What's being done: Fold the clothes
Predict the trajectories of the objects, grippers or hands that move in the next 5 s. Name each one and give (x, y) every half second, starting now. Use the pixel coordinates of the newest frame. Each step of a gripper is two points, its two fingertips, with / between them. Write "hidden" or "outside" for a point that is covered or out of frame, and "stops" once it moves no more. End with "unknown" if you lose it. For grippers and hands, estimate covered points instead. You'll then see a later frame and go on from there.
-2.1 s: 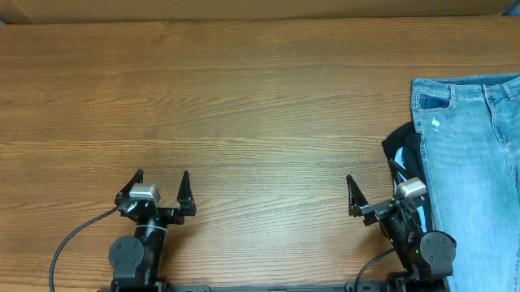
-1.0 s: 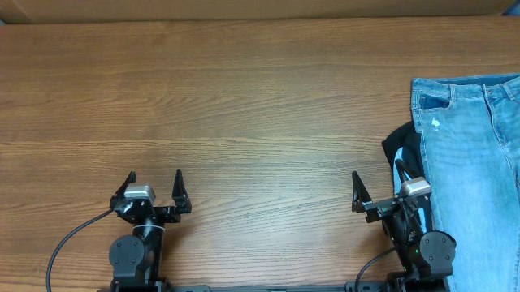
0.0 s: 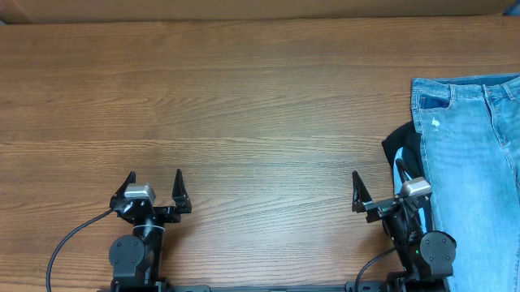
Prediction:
robot's left gripper: (135, 173)/(178, 170) (136, 173)/(178, 170) (136, 160)/(183, 167) (134, 137)/(181, 137) (160, 144)/(199, 138) stops
robot's right gripper: (354, 172)/(395, 160) (345, 179)/(383, 161) (348, 181)/(385, 160) (356, 152)/(395, 147) (353, 128)/(388, 138) (408, 109)/(434, 132) (410, 109)/(432, 129) (413, 121)/(438, 135) (402, 121)/(431, 130) (412, 124)/(437, 132) (431, 117)/(436, 119)

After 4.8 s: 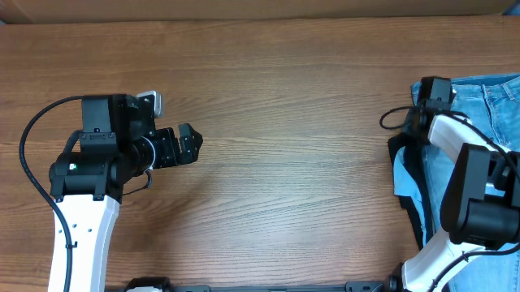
light blue jeans: (476, 180) (480, 176) (483, 174) (387, 160) (292, 147) (269, 146) (268, 146) (266, 146) (238, 155) (193, 167) (185, 169)
robot's left gripper: (161, 145)/(200, 138) (161, 148)/(200, 141) (161, 148)/(200, 141) (96, 128)/(144, 112) outside/(61, 106) (39, 117)/(93, 94) (84, 120)/(119, 103) (102, 136)/(132, 123) (96, 156)/(96, 156) (22, 201)/(26, 194) (43, 111)/(55, 102)
robot's right gripper: (427, 128)/(428, 128) (444, 101)/(444, 101) (443, 96)/(443, 96) outside (198, 58)/(235, 42) (281, 19)/(332, 10) (307, 60)/(359, 53) (316, 66)/(372, 61) (321, 64)/(379, 60) (318, 67)/(378, 64) (316, 56)/(375, 59)

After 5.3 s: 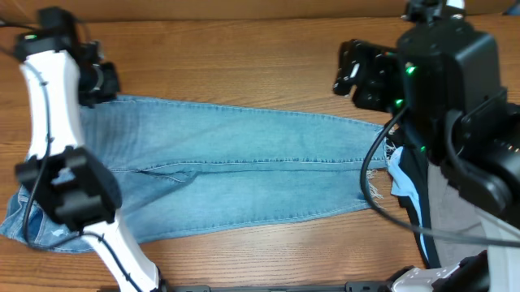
light blue jeans: (180, 170) (180, 170) (166, 170) (156, 170) (156, 170) (156, 170) (156, 168) (156, 168) (156, 168) (187, 150) (210, 136)
robot's left gripper: (114, 98)/(118, 97) (152, 107)/(152, 107) (102, 106)/(102, 106) (61, 70)/(68, 68) (82, 50)/(108, 45) (86, 43)/(132, 38) (95, 42)/(145, 38) (92, 41)/(149, 38) (94, 41)/(151, 38) (98, 41)/(154, 38) (49, 51)/(118, 46)
robot's right gripper: (345, 51)/(401, 63) (364, 48)/(416, 65) (333, 61)/(381, 74) (326, 58)/(370, 69) (335, 59)/(340, 60) (322, 81)/(322, 81) (342, 50)/(342, 50) (348, 65)/(358, 75) (312, 86)/(313, 86) (377, 24)/(387, 34) (393, 15)/(406, 30)

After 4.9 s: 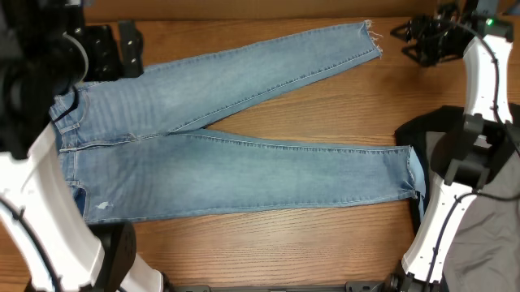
light blue jeans: (210, 136) (210, 136) (210, 136) (210, 136) (210, 136) (200, 144) (189, 153) (179, 160) stops
robot's left gripper: (81, 43)/(142, 40) outside/(60, 104) (37, 187)/(72, 155) (46, 230)/(61, 201) (53, 223)/(59, 208) (52, 229)/(60, 213) (55, 227)/(56, 226) (6, 248)/(6, 246) stops
robot's right gripper: (392, 32)/(402, 47) outside/(425, 9) (370, 55)/(401, 63) (347, 77)/(379, 85) (353, 76)/(387, 85) (354, 76)/(389, 85) (368, 69)/(411, 83) (383, 107)/(417, 125) (380, 168)/(406, 186) (366, 199)/(390, 218) (374, 204)/(382, 210)

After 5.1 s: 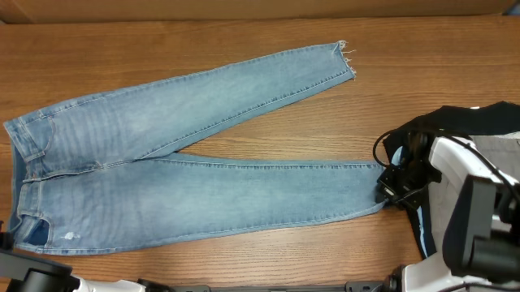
robot's left gripper: (10, 245)/(10, 243) (13, 240)/(14, 238) (13, 239)/(14, 237) (14, 238)/(14, 235) (15, 235)/(15, 234) (14, 232)/(14, 231) stops
robot's right gripper: (378, 202)/(384, 207) (392, 172)/(403, 181) (378, 208)/(390, 221) (379, 198)/(384, 204) (385, 210)/(385, 211) (398, 181)/(398, 181) (377, 204)/(395, 223) (374, 212)/(386, 227) (378, 211)/(382, 216) (376, 215)/(379, 220) (378, 221)/(378, 221)

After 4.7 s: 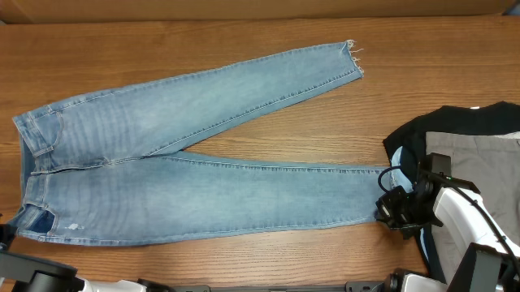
light blue jeans: (184, 160) (185, 159) (190, 151) (200, 151) (199, 149) (195, 148) (193, 145) (191, 141) (185, 141) stops
robot's left gripper: (12, 232)/(12, 230) (12, 231)/(13, 230) (15, 232)/(15, 231) outside outside (9, 209)/(9, 208) (18, 191)/(18, 190) (17, 190)/(18, 189) (16, 191)/(17, 190) (13, 195)/(16, 188) (11, 199)/(16, 185)
robot's right gripper: (377, 219)/(377, 219) (382, 214)/(382, 214) (399, 179)/(399, 179) (430, 148)/(430, 148) (432, 114)/(433, 114) (400, 77)/(400, 77) (378, 64)/(378, 64) (364, 47)/(364, 47) (346, 43)/(346, 43) (329, 38)/(349, 52) (338, 79)/(358, 92)

